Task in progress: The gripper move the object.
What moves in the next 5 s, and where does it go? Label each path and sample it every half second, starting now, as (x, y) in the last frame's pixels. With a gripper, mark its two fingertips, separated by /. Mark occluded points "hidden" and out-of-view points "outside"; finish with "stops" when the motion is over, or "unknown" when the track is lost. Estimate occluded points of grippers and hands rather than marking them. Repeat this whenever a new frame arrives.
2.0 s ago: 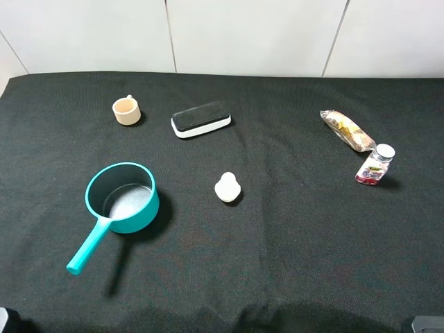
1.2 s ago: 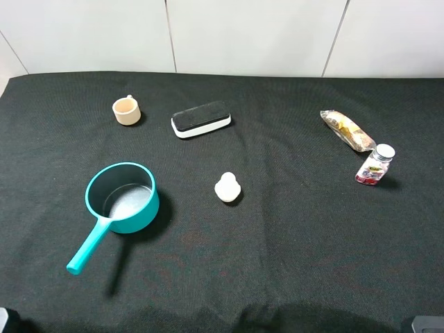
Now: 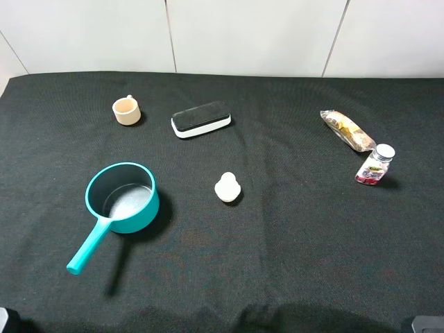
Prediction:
black robot gripper: outside outside outside outside (29, 122)/(58, 141) (81, 146)/(107, 165) (98, 164)/(123, 185) (104, 173)/(129, 195) (108, 181)/(135, 204) (109, 182)/(134, 203) (112, 184)/(125, 197)

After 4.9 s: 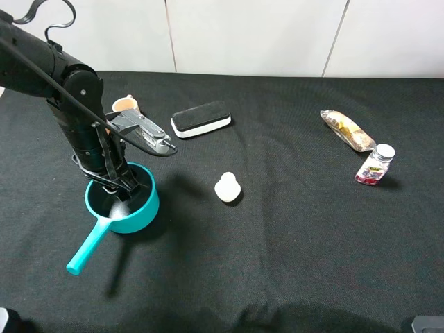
teal saucepan with handle: (118, 205) (119, 208) (123, 210) (124, 209) (127, 196) (118, 182) (106, 160) (103, 132) (104, 118) (115, 123) (125, 130)
black robot gripper: (112, 183)/(126, 198) (113, 186)/(119, 192) (113, 187)/(117, 191) (112, 186)/(116, 190) (111, 177)/(115, 181) (97, 166)/(101, 169) (82, 149)/(86, 151) (76, 127)/(81, 128) (77, 115)/(81, 117) (89, 120)/(94, 121) (100, 126)/(104, 128)

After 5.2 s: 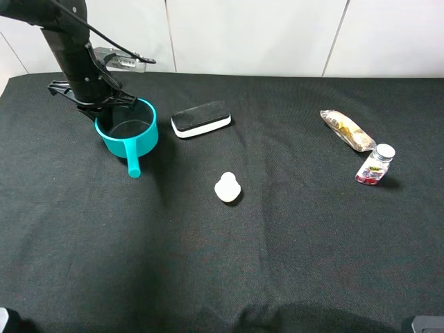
black robot gripper: (103, 128)/(108, 130) (103, 132)/(108, 133) (104, 133)/(108, 135) (104, 135)/(109, 136) (104, 135)/(109, 137) (97, 137)/(114, 141) (89, 136)/(122, 142) (86, 137)/(124, 143) (82, 137)/(127, 143) (66, 117)/(116, 126) (31, 74)/(91, 87)

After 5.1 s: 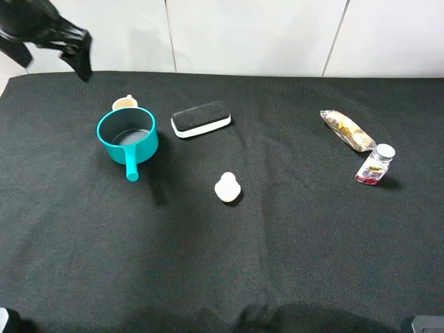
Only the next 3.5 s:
black robot gripper: (26, 67)/(87, 81) (0, 70)/(42, 87) outside outside outside outside outside outside

